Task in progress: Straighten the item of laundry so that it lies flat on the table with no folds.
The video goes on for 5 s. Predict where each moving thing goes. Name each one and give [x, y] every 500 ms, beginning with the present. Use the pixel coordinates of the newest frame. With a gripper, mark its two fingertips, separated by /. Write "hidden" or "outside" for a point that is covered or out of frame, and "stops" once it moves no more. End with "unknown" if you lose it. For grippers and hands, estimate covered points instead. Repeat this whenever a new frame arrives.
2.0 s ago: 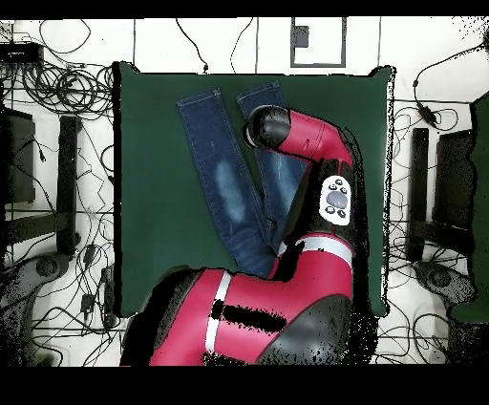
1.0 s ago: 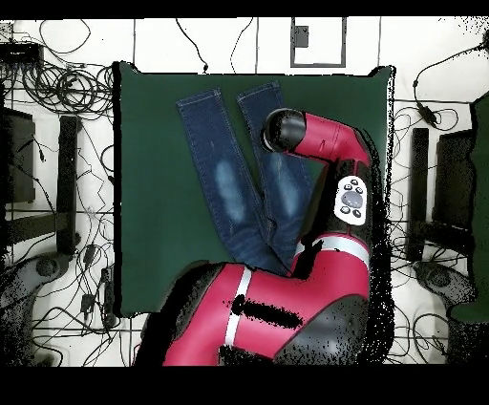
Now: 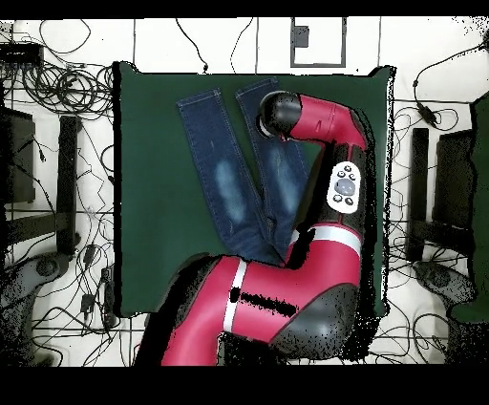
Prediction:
blue jeans: [256, 191] [256, 191] [255, 190] [255, 189] [254, 189] [254, 188] [254, 187] [254, 186] [254, 183] stops
gripper: [284, 119]/[290, 132] [275, 107]/[281, 120] [271, 101]/[278, 114] [270, 100]/[277, 113] [267, 96]/[275, 108] [264, 94]/[272, 106] [260, 93]/[267, 105] [255, 88]/[263, 101] [251, 81]/[258, 94] [248, 77]/[255, 90] [248, 77]/[255, 90]

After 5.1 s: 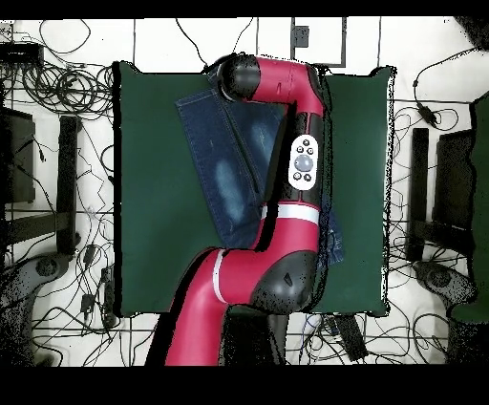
gripper: [248, 77]/[255, 90] [247, 79]/[255, 92] [250, 85]/[258, 98] [263, 80]/[271, 95] [285, 88]/[291, 103] [303, 118]/[308, 133] [313, 139]/[319, 153] [320, 159]/[325, 173] [308, 177]/[314, 191] [289, 176]/[295, 190] [281, 159]/[286, 172]

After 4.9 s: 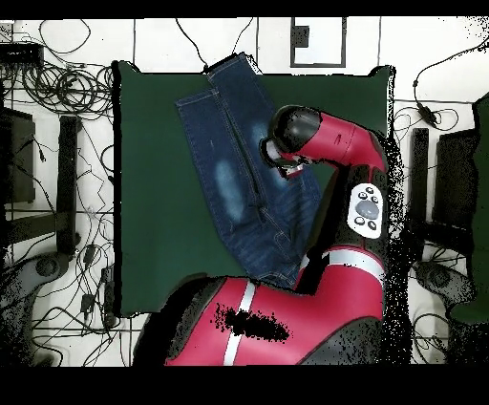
gripper: [283, 165]/[289, 179] [272, 149]/[277, 163] [250, 140]/[255, 153] [234, 130]/[240, 143] [232, 127]/[237, 140] [231, 125]/[236, 139] [226, 124]/[232, 137] [208, 114]/[215, 128] [200, 104]/[208, 118] [202, 107]/[209, 121] [202, 118]/[209, 131]

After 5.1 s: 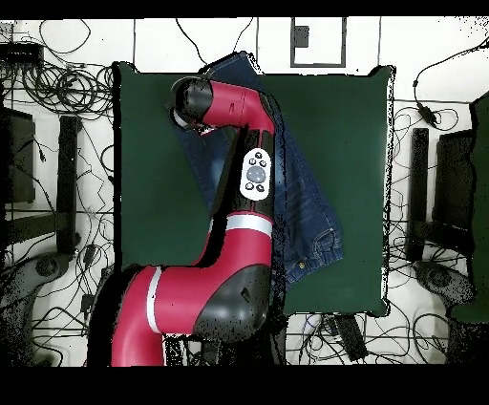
gripper: [202, 118]/[208, 131] [201, 116]/[207, 129] [196, 112]/[201, 126] [193, 110]/[198, 124] [198, 112]/[203, 126] [220, 118]/[224, 132] [261, 120]/[265, 135] [301, 153]/[303, 168] [313, 186]/[315, 201] [325, 210]/[327, 225] [334, 217]/[336, 232]

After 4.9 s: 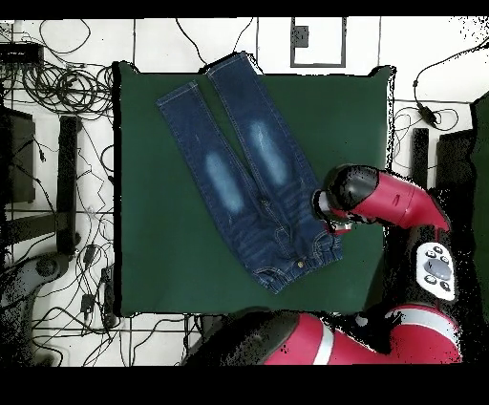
gripper: [334, 217]/[337, 232] [330, 214]/[332, 229] [319, 216]/[321, 230] [316, 217]/[319, 231] [317, 217]/[320, 230] [317, 217]/[322, 230] [317, 217]/[323, 229] [325, 222]/[330, 234] [342, 230]/[348, 242] [346, 227]/[352, 240] [328, 226]/[333, 240]

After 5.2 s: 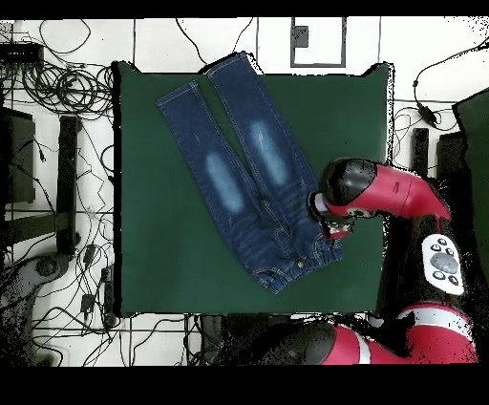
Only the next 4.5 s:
gripper: [324, 227]/[328, 241] [304, 227]/[307, 241] [294, 233]/[298, 246] [287, 239]/[291, 251] [288, 238]/[292, 251] [290, 236]/[294, 249] [302, 218]/[307, 232] [323, 203]/[328, 217] [344, 195]/[348, 209] [347, 185]/[352, 200]

